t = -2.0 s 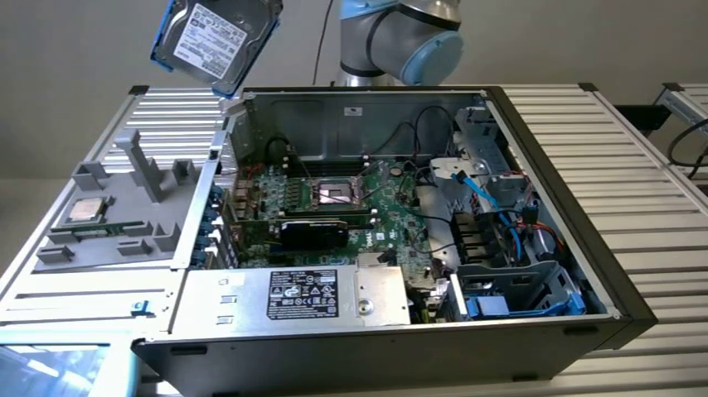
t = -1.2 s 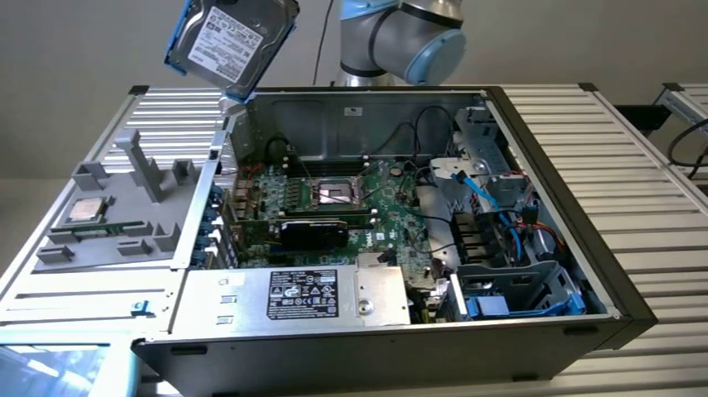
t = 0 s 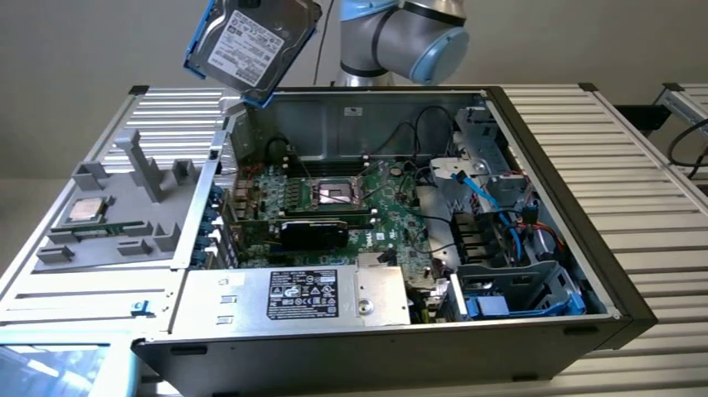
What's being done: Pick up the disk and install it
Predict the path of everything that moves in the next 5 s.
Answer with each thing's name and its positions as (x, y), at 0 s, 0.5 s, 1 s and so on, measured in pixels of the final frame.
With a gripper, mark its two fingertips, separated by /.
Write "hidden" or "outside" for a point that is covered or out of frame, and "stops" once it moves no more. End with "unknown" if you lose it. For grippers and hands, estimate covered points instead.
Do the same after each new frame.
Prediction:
hard disk in blue caddy: (253, 43) (262, 44) (270, 46) (278, 49) (287, 51) (293, 53) (303, 55) (317, 58) (329, 61) (337, 64) (346, 67)
black robot gripper: (251, 6)/(254, 0) (259, 8)/(261, 1) (267, 10)/(269, 3) (277, 13)/(278, 6) (286, 16)/(287, 9) (293, 20)/(293, 12) (304, 23)/(303, 15) (320, 26)/(318, 19) (333, 29)/(330, 22) (342, 33)/(339, 25) (352, 36)/(348, 29)

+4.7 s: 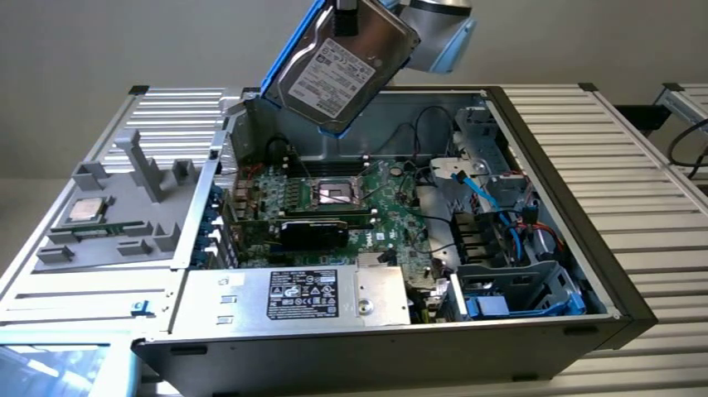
hard disk in blue caddy: (341, 65) (349, 68) (357, 71) (365, 74) (373, 77) (385, 80) (396, 84) (405, 87) (413, 89) (418, 91) (422, 92)
black robot gripper: (346, 34)/(343, 26) (355, 38)/(352, 30) (365, 42)/(360, 33) (374, 45)/(369, 37) (383, 49)/(378, 40) (396, 53)/(390, 44) (409, 56)/(402, 47) (421, 59)/(413, 50) (430, 62)/(421, 53) (436, 63)/(427, 55) (440, 64)/(431, 55)

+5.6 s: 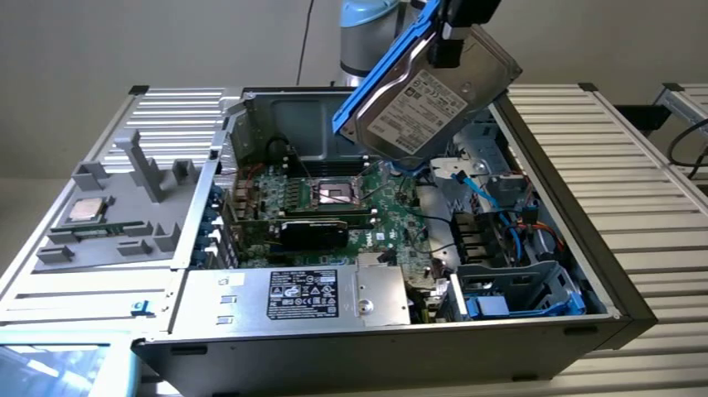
hard disk in blue caddy: (426, 94) (436, 90) (447, 87) (457, 83) (474, 78) (494, 73) (513, 69) (530, 68) (542, 68) (552, 68) (564, 70)
black robot gripper: (445, 65)/(435, 56) (457, 61)/(446, 52) (469, 56)/(458, 47) (481, 52)/(469, 43) (502, 45)/(489, 37) (524, 40)/(510, 31) (548, 34)/(532, 25) (568, 31)/(551, 23) (583, 30)/(566, 22) (595, 31)/(577, 22) (609, 32)/(590, 23)

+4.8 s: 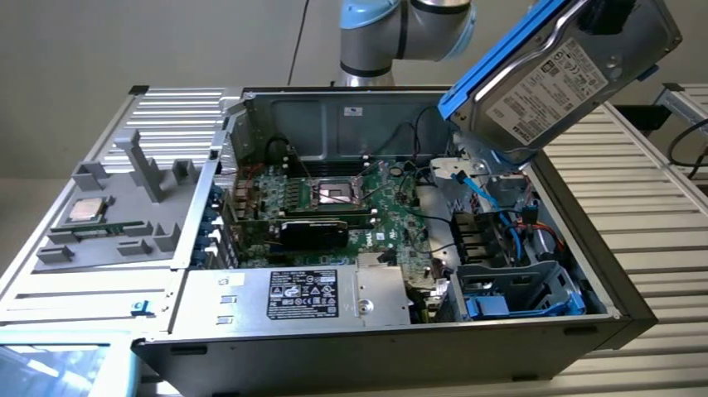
hard disk in blue caddy: (559, 69) (571, 71) (583, 73) (594, 75) (603, 80) (610, 83) stops
black robot gripper: (603, 32)/(584, 23) (619, 33)/(599, 24) (633, 34)/(613, 25) (647, 36)/(626, 28) (660, 41)/(637, 32) (669, 44)/(646, 36) stops

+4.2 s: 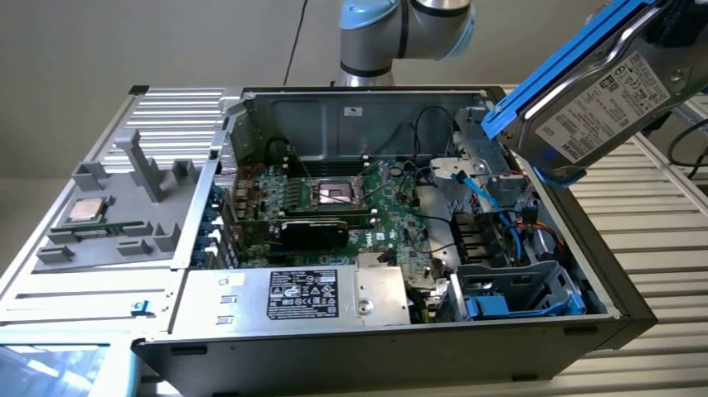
hard disk in blue caddy: (613, 83) (614, 84) (615, 85) (617, 86) (618, 88) (619, 89) (621, 91) (620, 93) (617, 95) stops
black robot gripper: (671, 45)/(648, 36) (671, 46)/(648, 37) (671, 47)/(648, 38) (671, 48)/(647, 39) (670, 49)/(646, 40) (668, 52)/(645, 43) (667, 53)/(644, 45) (667, 55)/(643, 46) (666, 58)/(643, 49) stops

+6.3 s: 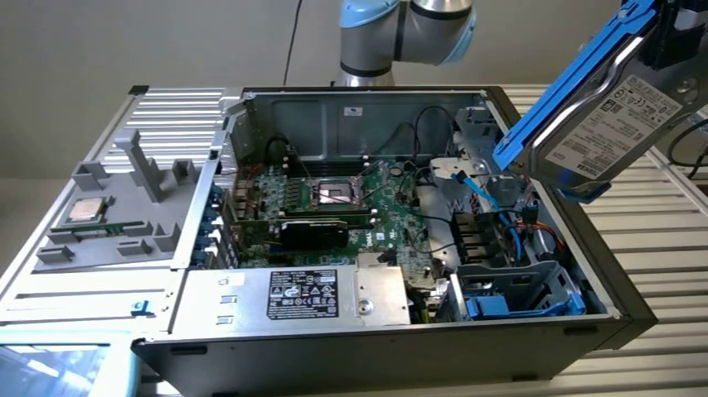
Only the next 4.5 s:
hard disk in blue caddy: (619, 100) (621, 103) (623, 106) (624, 108) (620, 111) (614, 114) (612, 116) (608, 119) (605, 122) (604, 126)
black robot gripper: (670, 64)/(647, 54) (669, 67)/(647, 57) (668, 70)/(646, 60) (667, 74)/(645, 63) (662, 77)/(640, 66) (655, 80)/(634, 68) (650, 82)/(631, 69) (644, 84)/(626, 72) (638, 89)/(621, 76) (637, 92)/(620, 78)

